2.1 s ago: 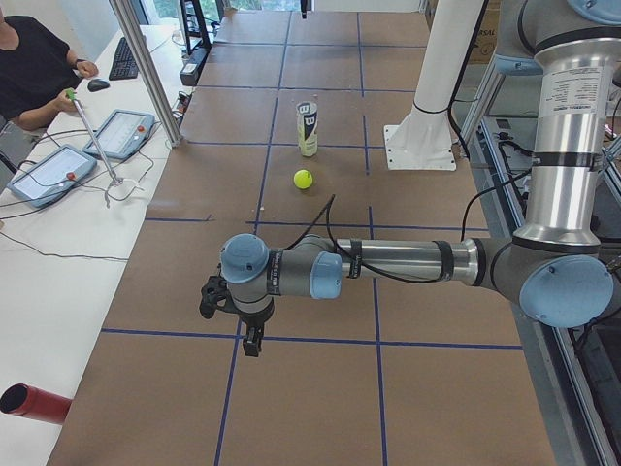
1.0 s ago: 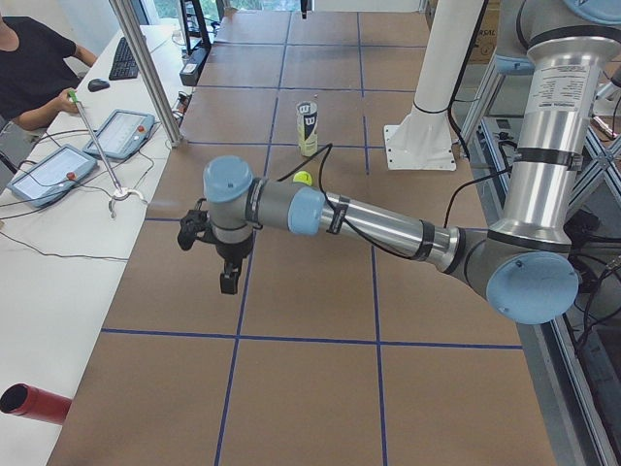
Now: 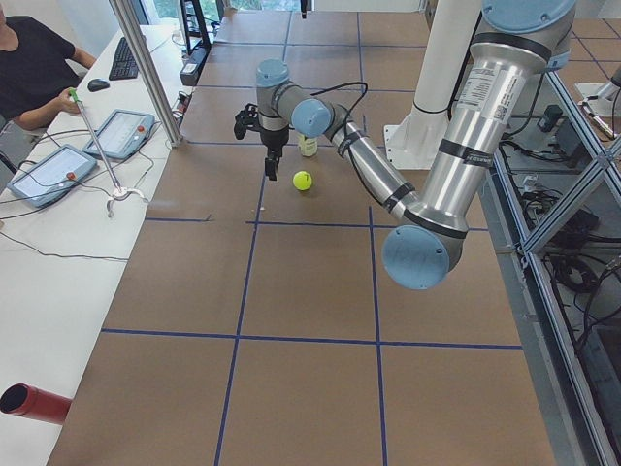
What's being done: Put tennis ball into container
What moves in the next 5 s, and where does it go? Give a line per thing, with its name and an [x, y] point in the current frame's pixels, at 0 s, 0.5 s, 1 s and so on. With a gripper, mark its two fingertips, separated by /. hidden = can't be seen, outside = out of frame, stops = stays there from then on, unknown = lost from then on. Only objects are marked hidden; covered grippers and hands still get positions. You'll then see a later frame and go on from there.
yellow tennis ball: [303, 180] [303, 180] [303, 180] [303, 180] [303, 180] [302, 179] [298, 158] [293, 136] [289, 116] [295, 107] [300, 97]
robot gripper: [271, 180]/[274, 174] [283, 182]/[286, 176] [296, 185]/[298, 177] [305, 187]/[306, 179] [303, 189]/[304, 180] [301, 189]/[302, 179] [298, 167]/[299, 158] [294, 145]/[295, 136] [290, 124]/[291, 116] [296, 114]/[297, 106] [302, 104]/[302, 97]

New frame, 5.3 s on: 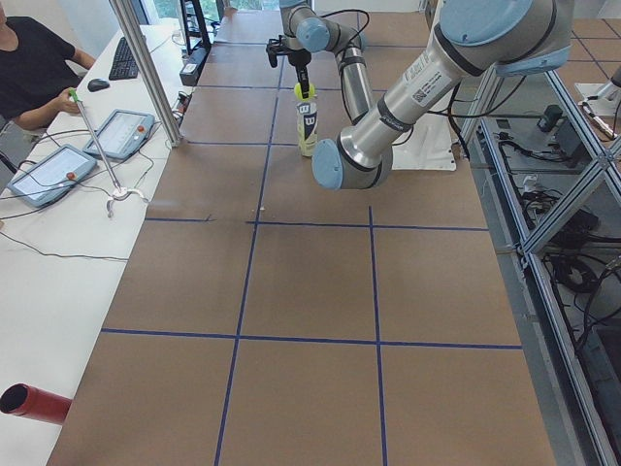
yellow tennis ball: [304, 91] [305, 97] [305, 103] [306, 108] [307, 114] hidden hidden [307, 115] stops
robot gripper: [306, 97]/[306, 90] [306, 103]/[306, 96] [298, 108]/[299, 102] [290, 113]/[291, 107] [282, 118]/[283, 112] [237, 178]/[241, 172] [236, 256]/[241, 248] [247, 326]/[252, 317] [259, 339]/[263, 329] [268, 349]/[271, 339] [268, 349]/[271, 339]

